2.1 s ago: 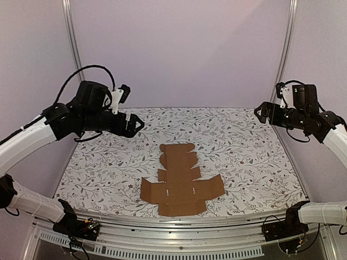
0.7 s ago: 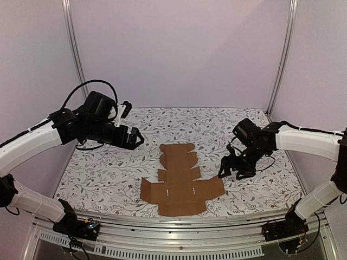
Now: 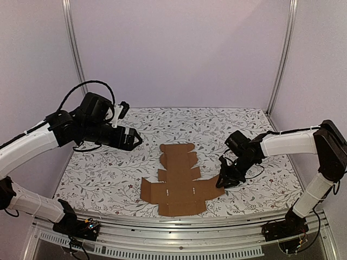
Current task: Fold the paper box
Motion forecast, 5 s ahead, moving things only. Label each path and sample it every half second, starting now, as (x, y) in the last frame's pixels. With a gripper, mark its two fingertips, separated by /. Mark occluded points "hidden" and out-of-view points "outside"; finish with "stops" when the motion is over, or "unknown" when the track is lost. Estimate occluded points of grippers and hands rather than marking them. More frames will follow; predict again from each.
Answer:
brown cardboard box blank: (181, 181) (185, 179) (190, 176) (195, 173) (188, 171) (183, 170) stops
robot's left gripper: (122, 138)/(142, 142) (122, 136)/(142, 141) (119, 132)/(139, 137) (117, 131)/(137, 135) (115, 134)/(135, 138) (114, 136)/(134, 140) (124, 136)/(143, 142) (148, 130)/(165, 138) (171, 131)/(183, 139) (178, 139)/(187, 146) (182, 142)/(185, 145)
robot's right gripper: (217, 187)/(220, 187) (218, 179)/(218, 179) (222, 161)/(222, 161) (221, 146)/(221, 146) (204, 143)/(204, 143) (193, 143)/(190, 136) (206, 138)/(207, 123) (225, 120)/(242, 104) (223, 135)/(242, 129) (221, 134)/(239, 131) (220, 135)/(239, 134)

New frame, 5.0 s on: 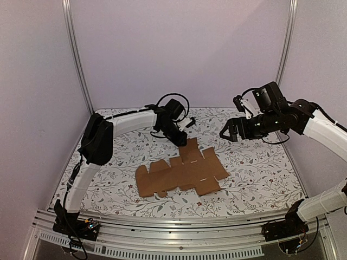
brown cardboard box blank: (182, 171) (184, 173) (183, 177) (187, 176) (194, 172) (193, 173) (190, 170) (192, 165) (189, 169) (183, 165) (181, 166)
robot's left gripper: (182, 143)/(185, 145) (180, 145)/(180, 146) (169, 151)/(170, 151) (174, 146)/(174, 147) (175, 143)/(175, 143) (174, 143)/(175, 143) (173, 141)/(173, 141) (163, 132)/(169, 133) (167, 120)/(168, 121) (181, 127)/(181, 127) (184, 134)/(184, 134)
robot's right gripper: (220, 135)/(239, 134) (219, 136)/(239, 135) (216, 142)/(233, 142) (218, 140)/(230, 142) (219, 147)/(227, 148) (219, 150)/(222, 150) (220, 150)/(220, 150) (220, 147)/(220, 147) (212, 148)/(212, 148) (204, 146)/(204, 146) (203, 145)/(203, 145)

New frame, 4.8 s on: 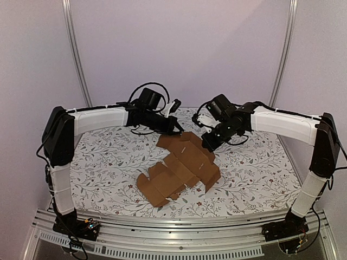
robot's left gripper: (183, 132)/(183, 132) (187, 135)/(187, 135) (195, 137)/(195, 137) (192, 137)/(192, 137) (175, 143)/(175, 143) (169, 153)/(169, 153) (167, 159)/(167, 159) (170, 162)/(170, 162) (174, 167)/(174, 167) (177, 172)/(177, 172) (176, 166)/(178, 166)
robot's right gripper: (203, 146)/(203, 146) (203, 143)/(203, 143) (202, 144)/(202, 144) (205, 145)/(205, 145) (206, 147)/(206, 147) (206, 150)/(206, 150) (205, 151)/(205, 151) stops

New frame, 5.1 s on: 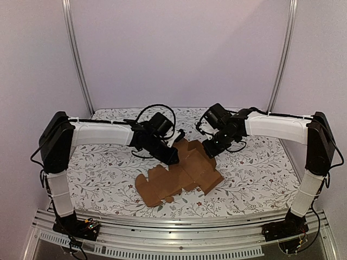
brown cardboard box blank: (181, 172) (189, 172) (194, 175) (194, 178) (193, 178) (194, 180) (192, 182) (192, 184) (191, 183) (189, 182) (189, 180)
robot's left gripper: (176, 161)/(179, 162) (164, 135)/(174, 141) (147, 129)/(158, 132) (159, 144)/(165, 144) (161, 154)/(166, 153) (166, 153)/(170, 153) (170, 157)/(174, 157) (172, 159)/(175, 159) (172, 162)/(175, 163) (173, 163)/(176, 164) (172, 166)/(176, 167)
robot's right gripper: (208, 153)/(208, 153) (209, 146)/(209, 146) (208, 148)/(208, 147) (205, 148)/(205, 148) (203, 148)/(203, 148) (203, 149)/(203, 149) (202, 150)/(202, 150) (201, 151)/(201, 151) (200, 155)/(200, 155) (198, 149)/(198, 149) (196, 149)/(196, 149)

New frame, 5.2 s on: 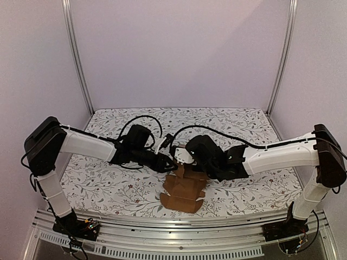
brown cardboard box blank: (189, 179) (188, 180) (188, 182) (188, 183) (188, 186) (188, 189) (187, 191) (187, 191) (186, 188) (190, 184) (195, 179)
robot's left gripper: (173, 166)/(177, 168) (173, 165)/(179, 169) (174, 163)/(182, 168) (174, 165)/(182, 169) (174, 168)/(181, 172) (178, 168)/(185, 173) (180, 170)/(185, 174) (181, 171)/(181, 171) (181, 171)/(182, 171) (183, 167)/(183, 167) (191, 161)/(192, 161)
robot's right gripper: (196, 149)/(196, 149) (195, 153)/(195, 153) (198, 158)/(198, 158) (198, 160)/(198, 160) (200, 163)/(200, 163) (200, 163)/(200, 163) (200, 163)/(200, 163) (201, 164)/(201, 164) (193, 173)/(199, 160) (201, 151)/(212, 138) (207, 135)/(207, 135)

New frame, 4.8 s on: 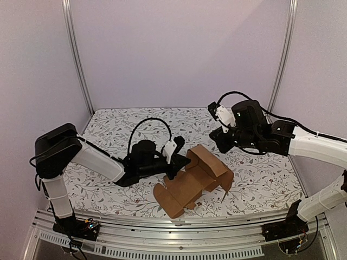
brown cardboard box blank: (194, 179) (196, 180) (195, 182) (195, 183) (193, 183) (191, 181) (190, 179) (189, 184) stops
robot's left gripper: (189, 160)/(189, 160) (194, 162)/(194, 162) (193, 165)/(193, 165) (192, 165)/(193, 167) (192, 167)/(192, 168) (191, 167)/(191, 168) (187, 161)/(187, 161) (188, 168)/(189, 169) (191, 170)/(191, 170) (191, 168)/(195, 173) (196, 164)/(199, 169)
robot's right gripper: (210, 136)/(212, 134) (203, 137)/(203, 137) (196, 147)/(196, 147) (193, 154)/(193, 154) (191, 155)/(191, 155) (193, 155)/(197, 154) (203, 146)/(215, 141) (202, 159)/(214, 155) (200, 165)/(207, 164) stops

